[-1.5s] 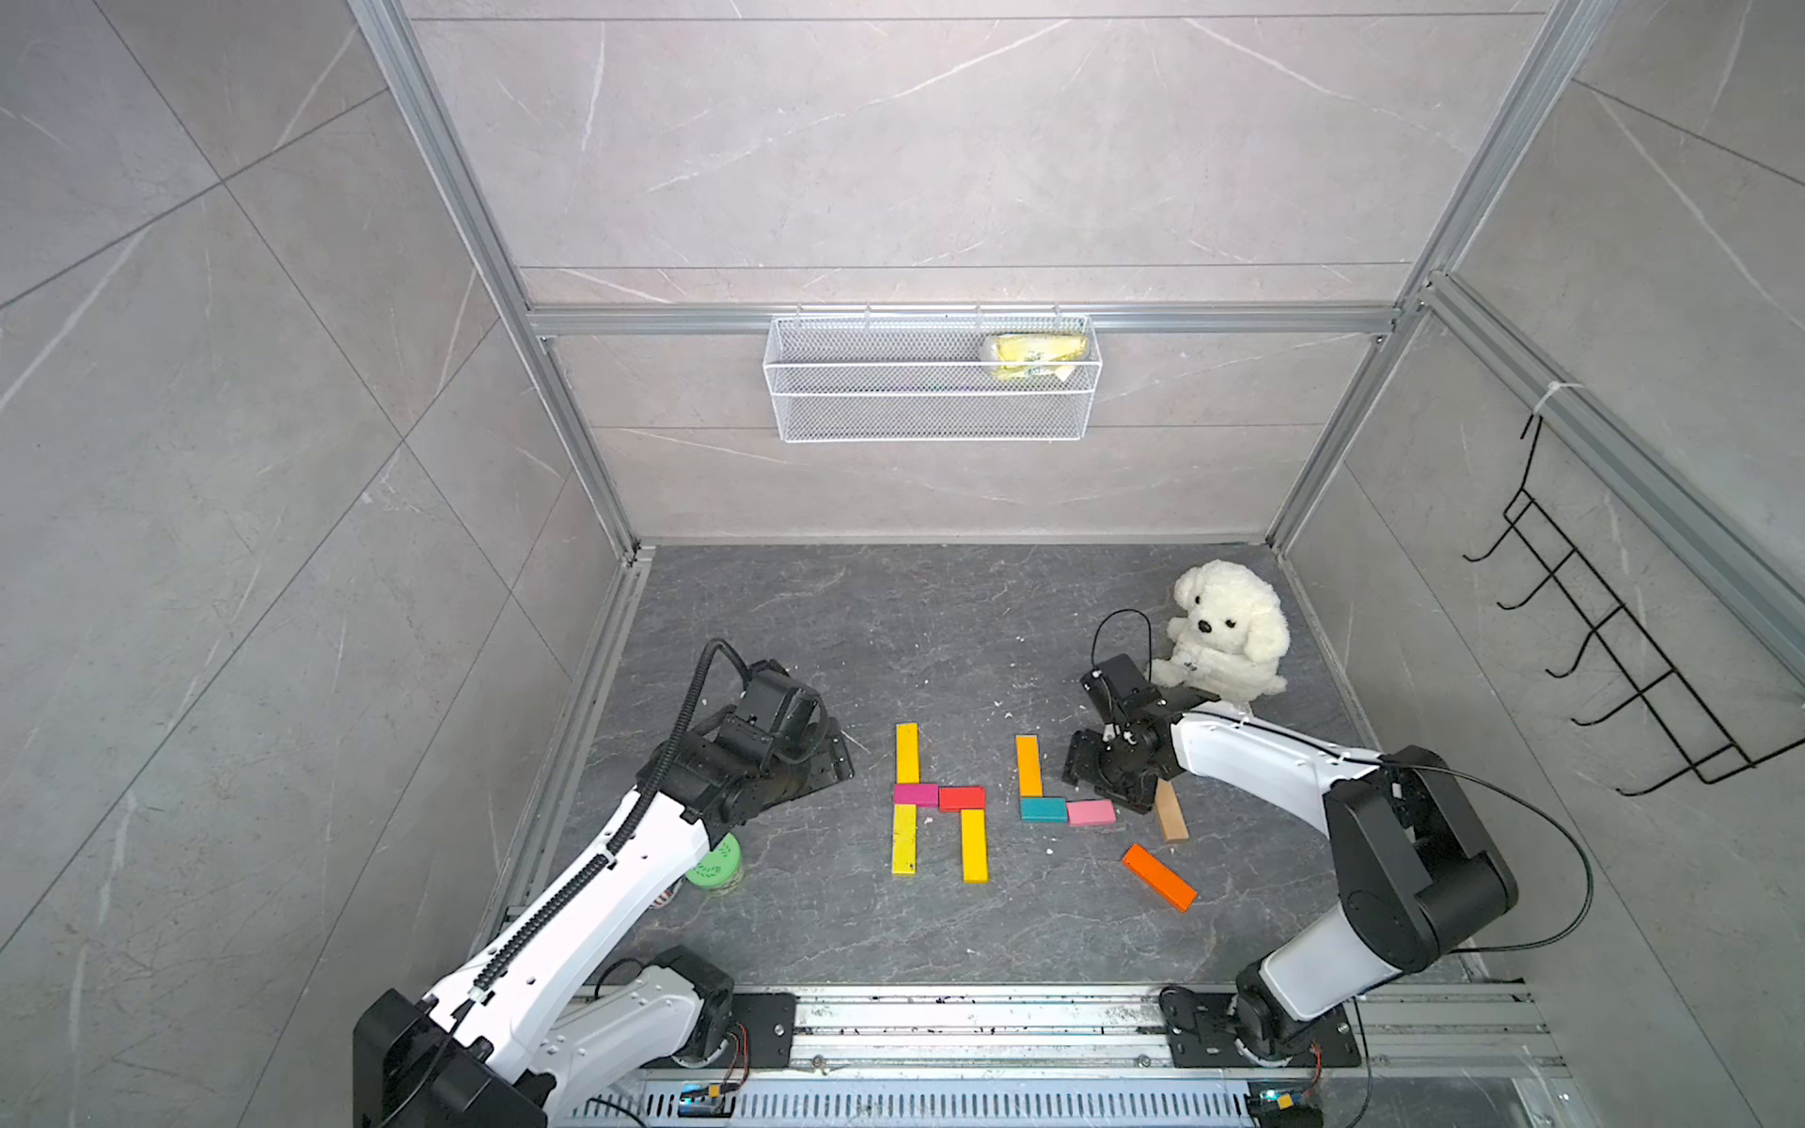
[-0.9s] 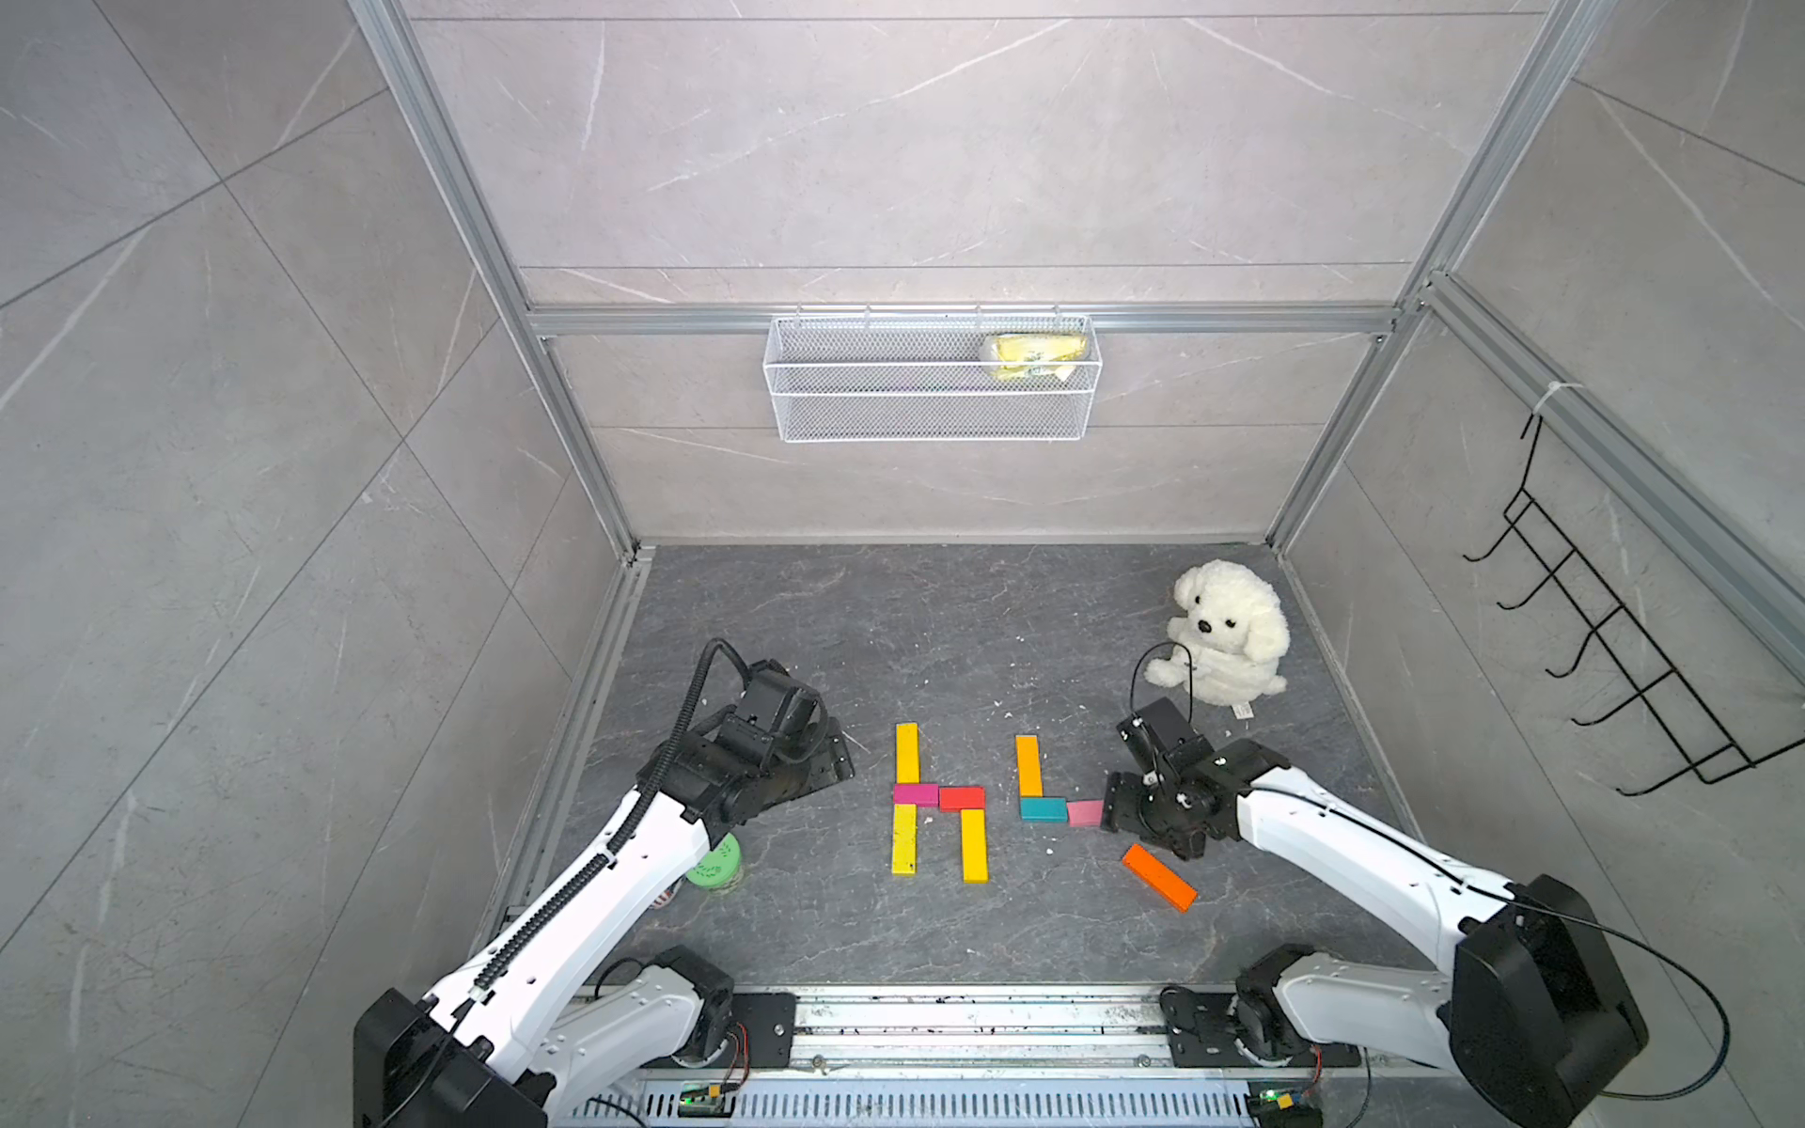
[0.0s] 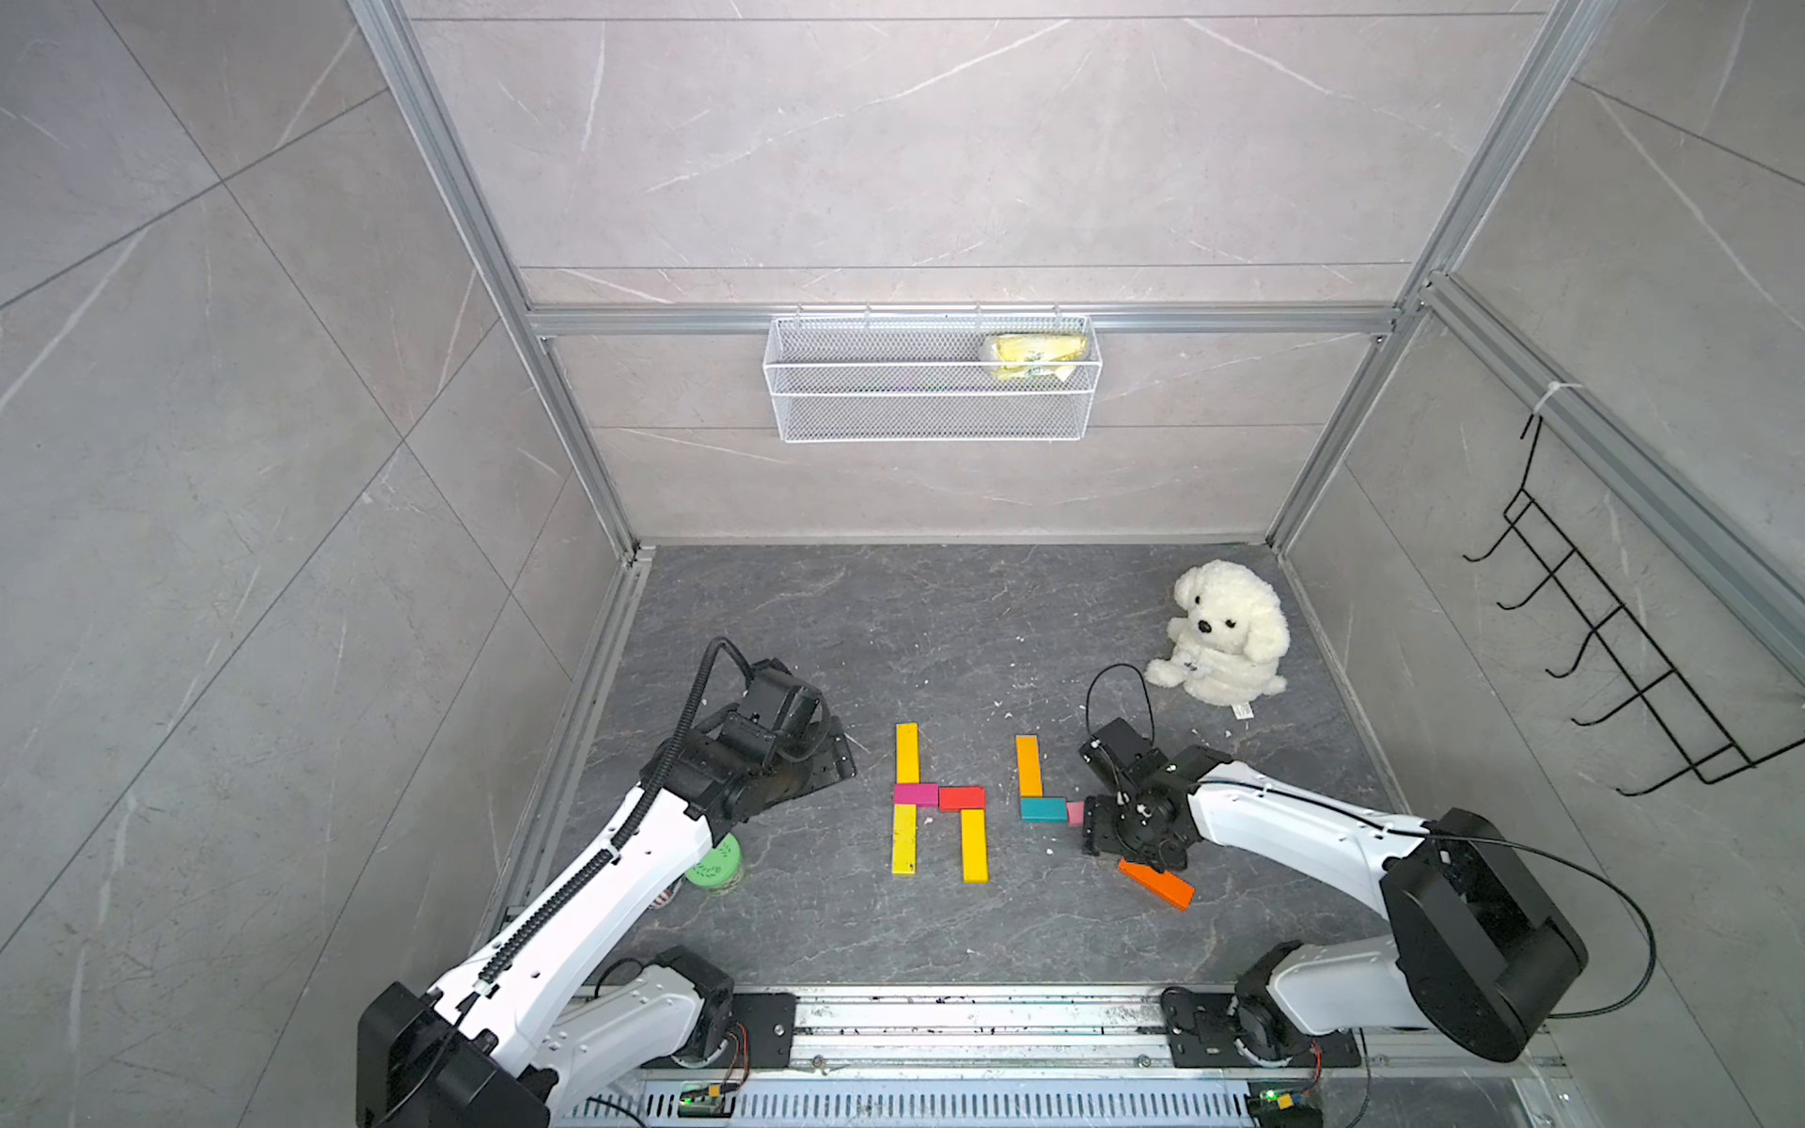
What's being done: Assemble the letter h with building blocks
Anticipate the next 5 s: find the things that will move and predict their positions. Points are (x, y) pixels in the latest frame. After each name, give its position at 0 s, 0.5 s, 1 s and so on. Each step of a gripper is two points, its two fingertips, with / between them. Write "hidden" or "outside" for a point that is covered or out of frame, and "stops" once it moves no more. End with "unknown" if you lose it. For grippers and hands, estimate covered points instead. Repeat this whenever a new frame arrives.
natural wooden block: hidden hidden hidden (1168, 809) (1168, 809) (1135, 828) (1090, 854) (1060, 874) (1047, 882) (1042, 872) (1038, 865)
robot's right gripper: (1091, 842)/(1147, 852) (1085, 831)/(1142, 842) (1083, 827)/(1140, 838) (1111, 788)/(1169, 805) (1135, 787)/(1190, 809) (1157, 806)/(1176, 815) (1102, 816)/(1123, 819) (1043, 888)/(1064, 887) (1031, 888)/(1065, 888) (1029, 876)/(1050, 877) (1028, 864)/(1049, 865)

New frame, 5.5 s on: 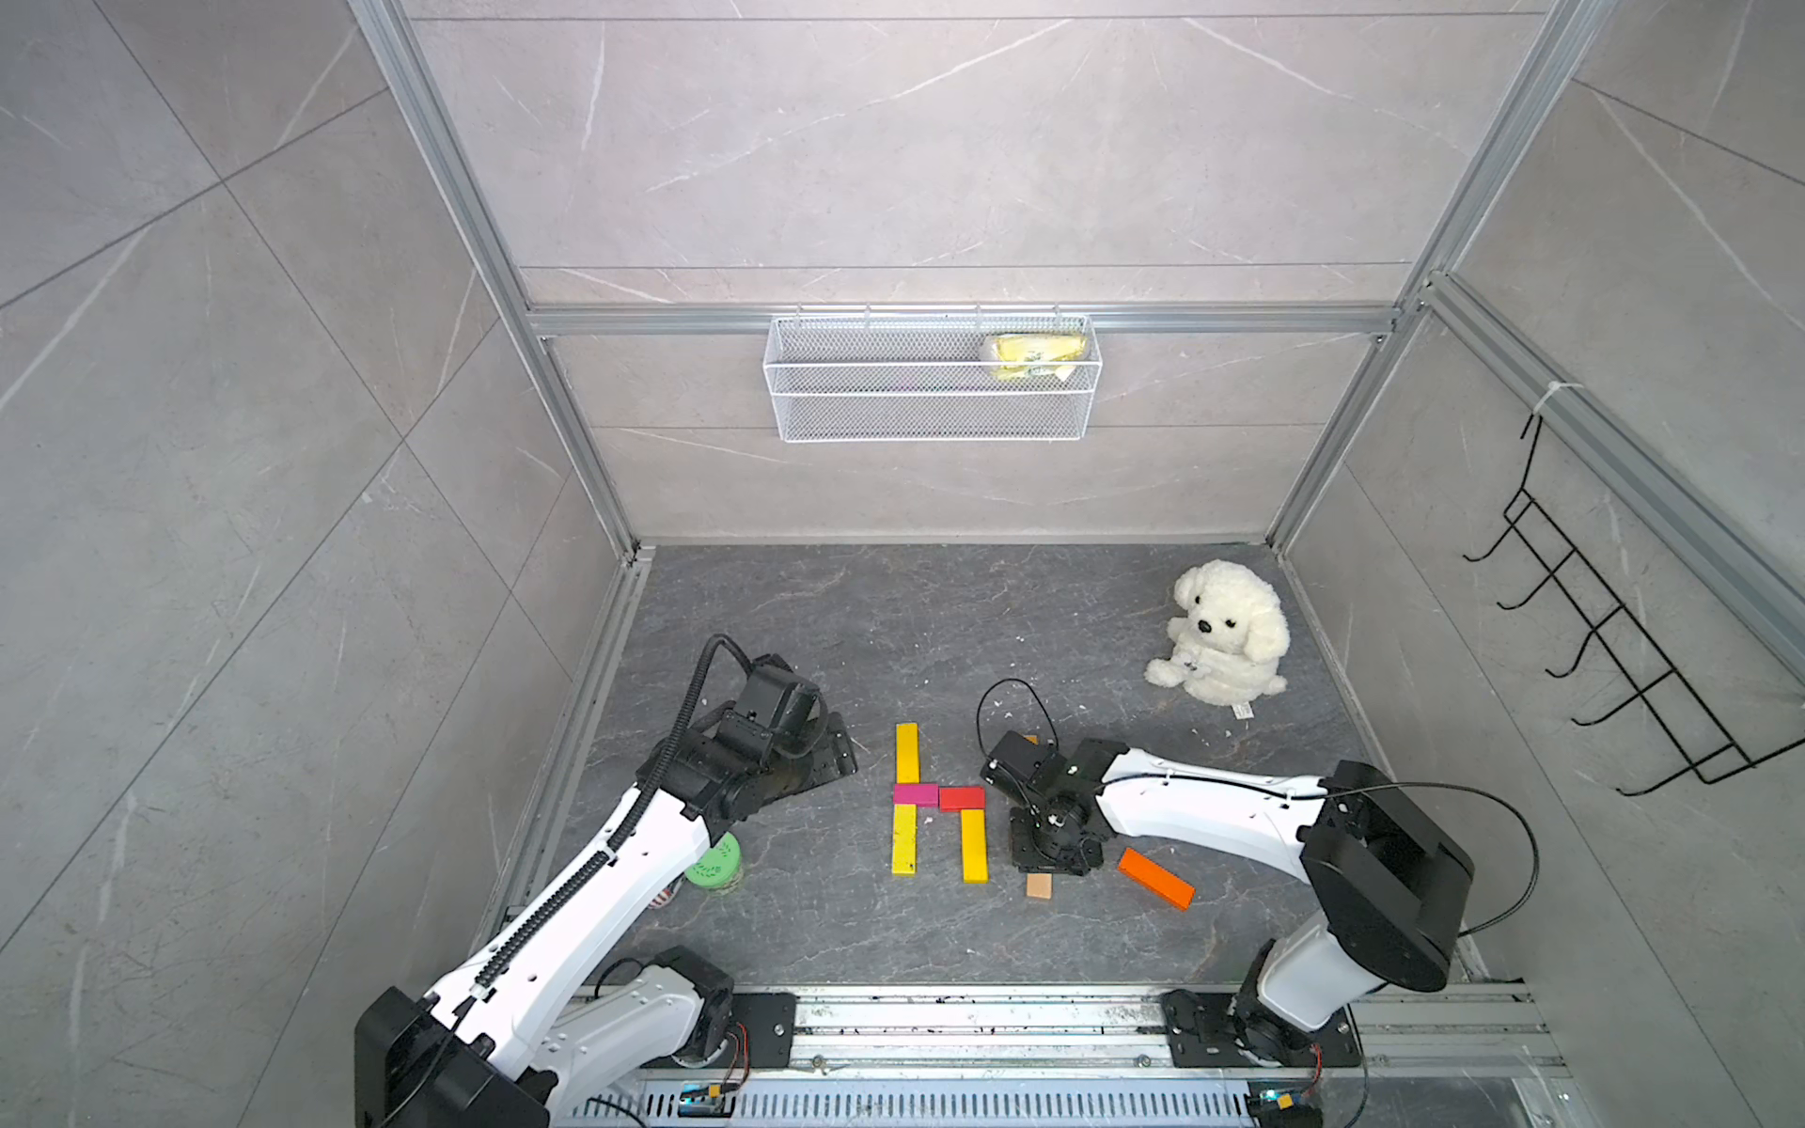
dark orange block: (1156, 877) (1156, 877) (1156, 877) (1156, 877) (1156, 877) (1156, 877) (1156, 877) (1156, 877) (1147, 886) (1124, 886) (1111, 879)
robot's right gripper: (1026, 862)/(1054, 862) (1026, 855)/(1046, 854) (1017, 856)/(1058, 854) (1012, 849)/(1055, 848) (1025, 868)/(1049, 868) (1025, 868)/(1048, 867) (1019, 868)/(1060, 867) (1089, 832)/(1160, 844) (1099, 866)/(1158, 881) (1107, 877)/(1129, 883) (1094, 868)/(1120, 870)

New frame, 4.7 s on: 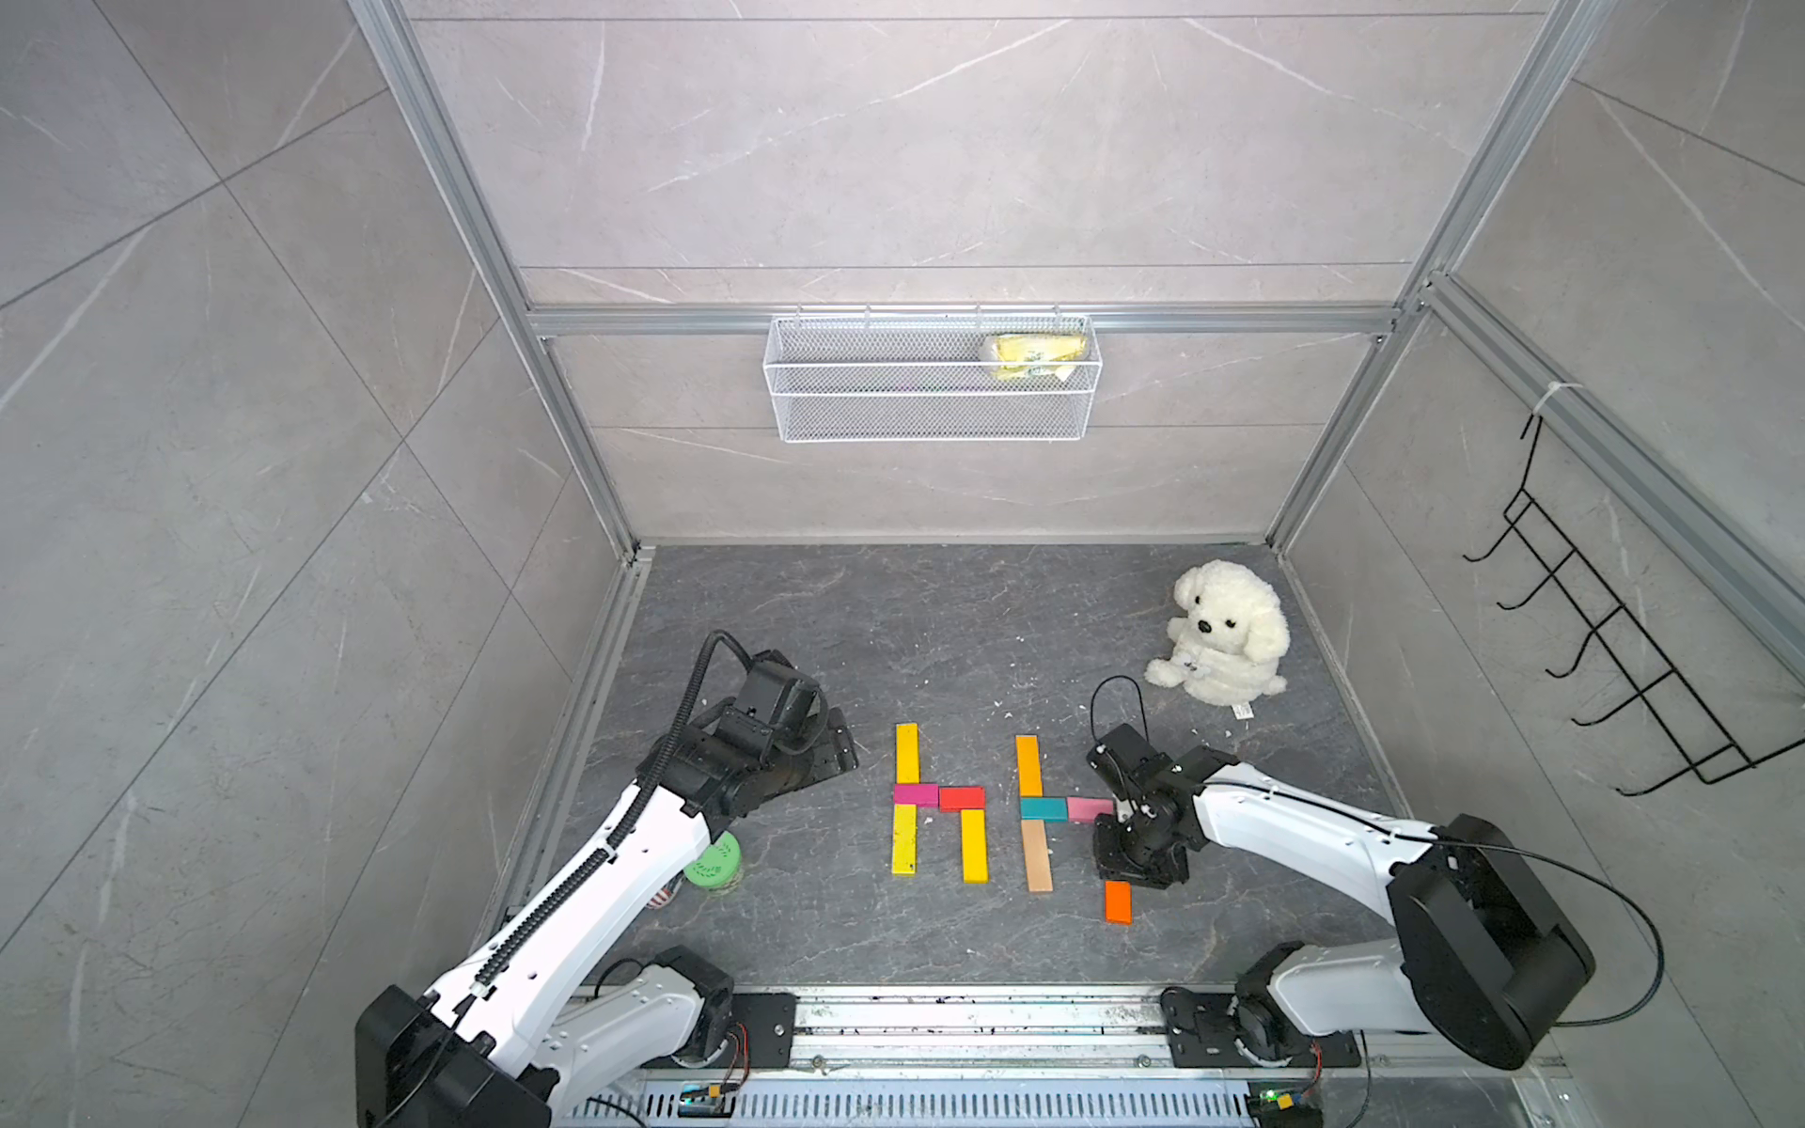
robot's left gripper: (792, 762)/(850, 740) (793, 762)/(850, 740) (793, 762)/(851, 740) (793, 762)/(851, 740) (794, 763)/(851, 741) (794, 763)/(851, 741) (794, 763)/(851, 741) (793, 762)/(850, 740) (773, 714)/(840, 693) (631, 713)/(707, 684) (620, 760)/(688, 726)
robot's right gripper: (1103, 875)/(1125, 879) (1086, 860)/(1124, 861) (1093, 878)/(1122, 877) (1099, 868)/(1121, 867) (1099, 865)/(1121, 864) (1097, 861)/(1120, 861) (1096, 860)/(1120, 860) (1085, 852)/(1130, 852) (1097, 729)/(1166, 734) (1180, 751)/(1265, 762) (1215, 749)/(1295, 770)

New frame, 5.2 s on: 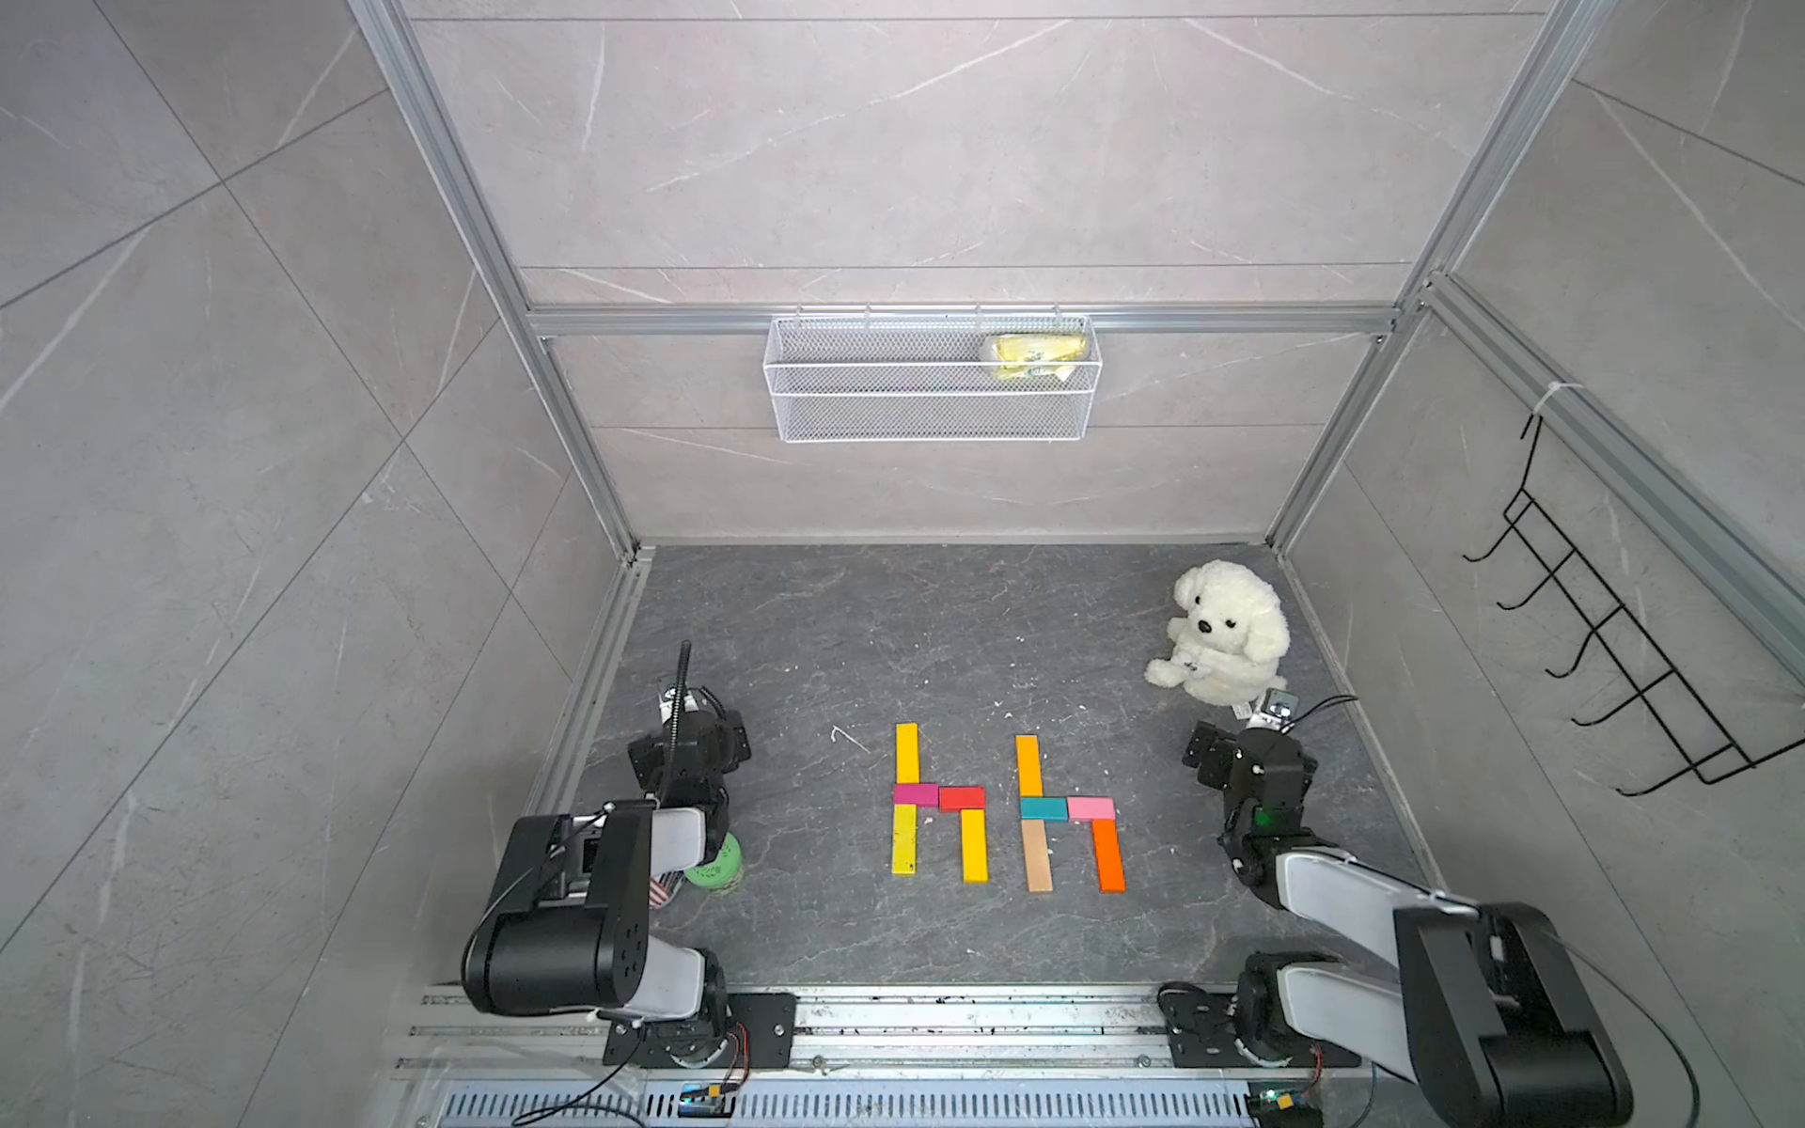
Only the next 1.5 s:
robot's right gripper: (1206, 721)/(1278, 746) (1149, 692)/(1216, 698) (1155, 710)/(1223, 715) (1158, 703)/(1227, 708)

